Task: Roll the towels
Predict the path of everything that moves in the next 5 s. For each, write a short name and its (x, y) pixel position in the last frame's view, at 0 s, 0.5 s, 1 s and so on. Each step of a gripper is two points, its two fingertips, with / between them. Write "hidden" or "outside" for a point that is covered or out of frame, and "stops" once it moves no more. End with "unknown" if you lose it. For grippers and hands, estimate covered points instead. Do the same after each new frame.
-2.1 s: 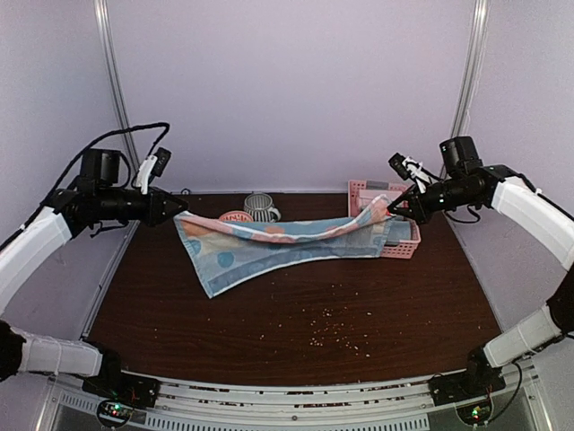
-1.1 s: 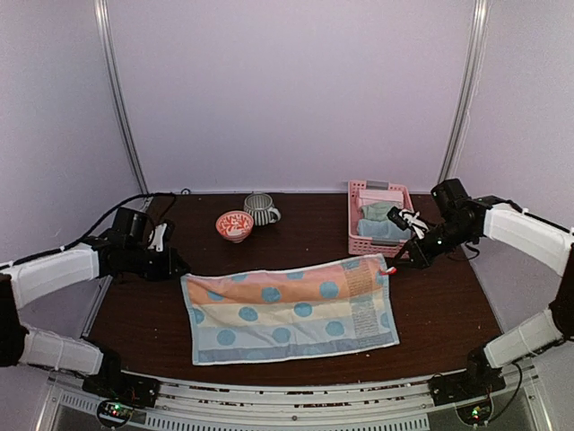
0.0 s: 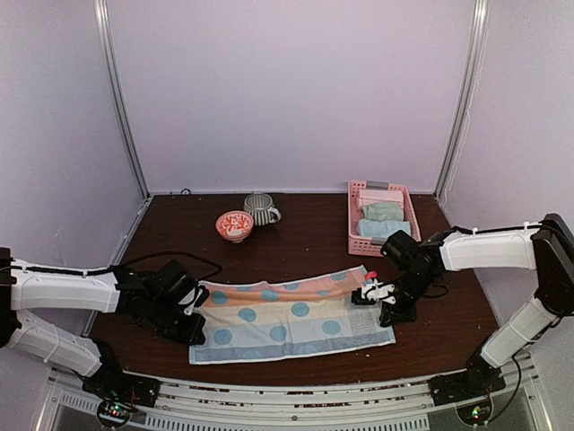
blue polka-dot towel: (291, 319) (296, 327) (299, 332) (302, 329) (313, 324) (319, 321) (320, 321) (320, 321) (320, 321) (316, 319) (312, 316)
robot's left gripper: (203, 341)/(203, 341) (214, 360)/(214, 360) (207, 331)/(209, 332) (210, 289)/(210, 289) (213, 284)/(219, 285) (208, 274)/(226, 276) (223, 272)/(236, 272) (232, 278)/(237, 278) (232, 277)/(232, 277) (224, 259)/(224, 259) (223, 267)/(223, 267)
robot's right gripper: (382, 325)/(382, 321) (399, 344)/(398, 341) (391, 325)/(390, 321) (371, 282)/(371, 280) (389, 275)/(391, 273) (404, 281)/(406, 279) (408, 262)/(412, 258) (415, 265)/(419, 261) (410, 276)/(414, 273) (404, 274)/(408, 271) (399, 272)/(403, 271)

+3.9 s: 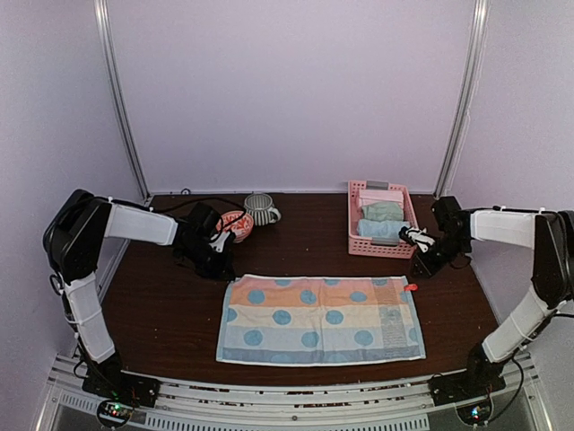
blue polka-dot towel: (320, 321) (316, 319) (313, 317) (310, 315) (310, 315) (316, 308) (323, 301) stops
robot's left gripper: (234, 278)/(234, 278) (225, 257)/(225, 257) (223, 267)/(223, 267) (223, 267)/(223, 267) (222, 267)/(222, 267) (219, 252)/(219, 252) (218, 257)/(226, 258) (226, 265)/(238, 266) (230, 264)/(240, 264) (233, 264)/(240, 263) (238, 262)/(238, 262)
robot's right gripper: (411, 274)/(416, 271) (405, 273)/(409, 271) (400, 273)/(403, 272) (394, 276)/(399, 274) (391, 275)/(392, 275) (401, 245)/(401, 245) (403, 251)/(404, 251) (402, 254)/(403, 254) stops

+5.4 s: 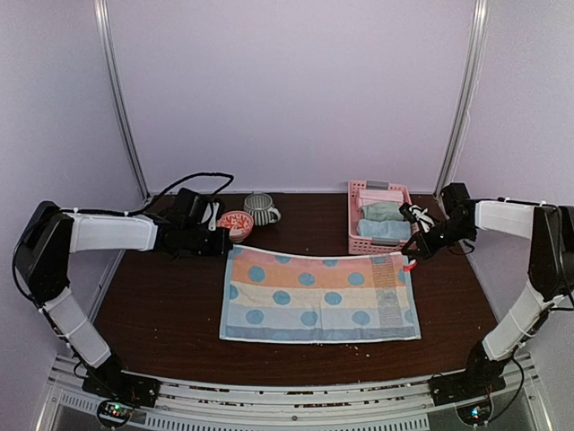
blue polka-dot towel: (319, 297) (317, 298) (318, 311) (320, 317) (323, 320) (328, 322) (334, 325) (335, 325) (335, 325) (335, 325) (340, 321)
robot's left gripper: (231, 247)/(231, 247) (221, 256)/(221, 256) (219, 282)/(219, 282) (219, 291)/(219, 291) (226, 297)/(226, 297) (230, 304)/(230, 304) (222, 330)/(222, 330) (234, 295)/(239, 296) (253, 291)/(256, 291) (254, 299)/(254, 299) (249, 299)/(249, 299)
robot's right gripper: (403, 250)/(403, 250) (407, 251)/(407, 251) (411, 274)/(411, 274) (419, 301)/(419, 301) (423, 311)/(423, 311) (427, 309)/(427, 309) (431, 327)/(431, 326) (431, 308)/(430, 300) (428, 293)/(428, 287) (423, 299)/(424, 297) (421, 293)/(423, 291)

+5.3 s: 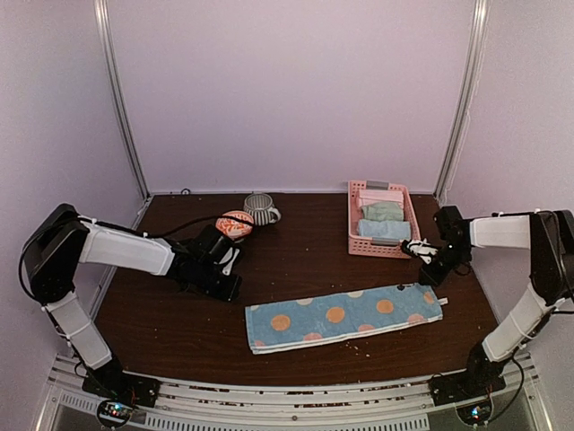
blue polka-dot towel: (343, 317) (343, 317) (343, 317) (340, 307) (340, 305) (340, 305) (344, 305) (347, 303) (337, 303) (323, 305) (310, 308)
robot's left gripper: (237, 294)/(237, 294) (251, 259)/(251, 260) (262, 308)/(262, 308) (256, 303)/(256, 303) (256, 292)/(259, 294) (253, 296)/(257, 298) (250, 296)/(254, 298) (248, 299)/(251, 300) (244, 299)/(248, 301) (239, 306)/(242, 308) (239, 308)/(242, 309)
robot's right gripper: (420, 282)/(422, 279) (420, 252)/(439, 237) (426, 298)/(429, 295) (423, 287)/(426, 286) (419, 282)/(427, 278) (422, 287)/(431, 283) (429, 285)/(429, 285) (433, 267)/(433, 267) (396, 272)/(396, 272) (347, 286)/(348, 286) (306, 283)/(307, 283)

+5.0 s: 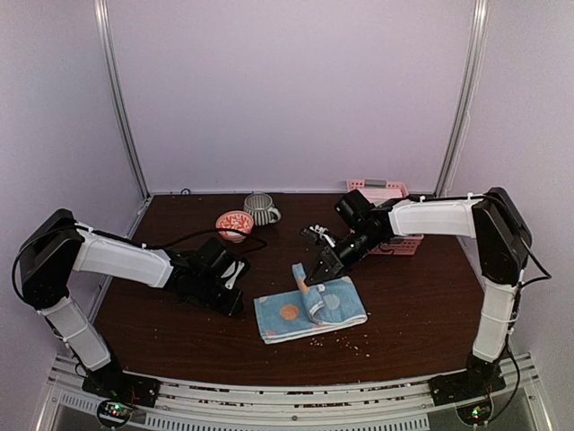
blue polka-dot towel: (310, 308) (309, 310) (306, 312) (302, 312) (301, 312) (301, 312) (301, 313) (297, 314) (284, 314) (286, 322) (292, 320)
robot's left gripper: (239, 308)/(242, 309) (244, 312)/(247, 313) (247, 314)/(251, 315) (250, 315)/(253, 316) (244, 317)/(247, 317) (246, 285)/(250, 287) (270, 303)/(273, 305) (253, 313)/(257, 314) (256, 284)/(260, 286) (259, 272)/(261, 273) (259, 296)/(259, 296)
robot's right gripper: (306, 283)/(307, 283) (290, 290)/(290, 290) (277, 303)/(277, 303) (269, 308)/(270, 308) (262, 310)/(267, 311) (306, 242)/(309, 240) (327, 246)/(342, 228) (326, 294)/(329, 289) (326, 337)/(326, 330) (340, 319)/(339, 312) (351, 296)/(352, 289)

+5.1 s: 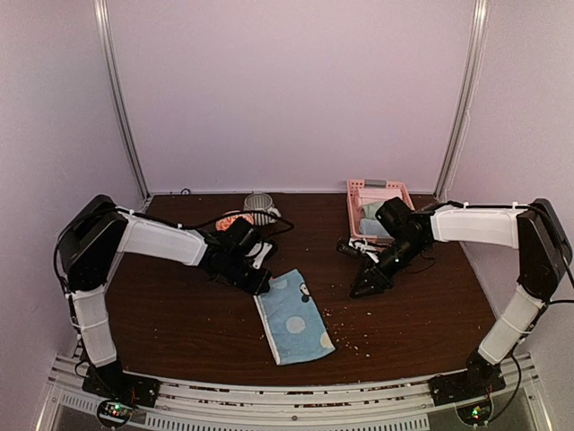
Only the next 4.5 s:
robot's left gripper: (267, 290)/(267, 290) (268, 278)/(271, 280) (283, 325)/(284, 325) (282, 345)/(284, 348) (300, 347)/(304, 362) (291, 345)/(295, 362) (290, 350)/(292, 361) (288, 352)/(288, 352) (299, 359)/(299, 359) (301, 359)/(302, 359)
robot's right gripper: (351, 296)/(352, 289) (352, 293)/(354, 286) (352, 295)/(354, 288) (352, 298)/(354, 291) (352, 298)/(354, 291) (352, 298)/(354, 292) (352, 298)/(354, 292) (364, 311)/(363, 300) (343, 356)/(337, 338) (327, 363)/(321, 345)

